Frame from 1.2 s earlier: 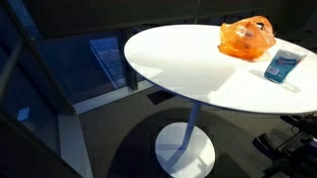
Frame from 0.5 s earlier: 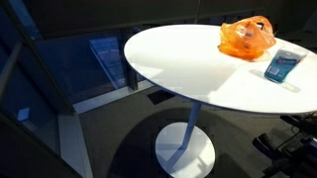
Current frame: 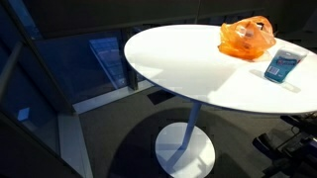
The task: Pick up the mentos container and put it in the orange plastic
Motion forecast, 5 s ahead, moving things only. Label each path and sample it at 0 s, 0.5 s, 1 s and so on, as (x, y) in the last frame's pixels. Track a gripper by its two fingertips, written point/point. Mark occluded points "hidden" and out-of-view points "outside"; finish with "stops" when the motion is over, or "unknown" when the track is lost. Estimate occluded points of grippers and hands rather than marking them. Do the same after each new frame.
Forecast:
blue mentos container: (284, 65) (284, 65) (284, 65) (284, 65) (284, 65) (284, 65) (284, 65) (284, 65) (284, 64) (283, 57) (285, 37)
black robot gripper: outside outside outside (300, 20)/(315, 19) (292, 31)/(308, 28) (284, 41)/(301, 36) (278, 51)/(295, 45) (276, 58)/(293, 52) (277, 61)/(291, 56) (279, 52)/(289, 49) (280, 31)/(291, 30)

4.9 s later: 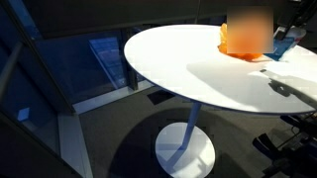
blue mentos container: (284, 44) (287, 19) (286, 11) (283, 10) (280, 11) (273, 16) (265, 24) (260, 31) (256, 35) (254, 39) (254, 39)
black robot gripper: (279, 38)/(290, 36) (282, 13)/(293, 13) (281, 4)/(292, 5) (278, 3)/(289, 4) (275, 4)/(286, 5) (268, 9)/(279, 10) (260, 17)/(272, 19) (255, 23)/(267, 25) (252, 27)/(264, 30) (247, 25)/(267, 29) (251, 15)/(275, 19)

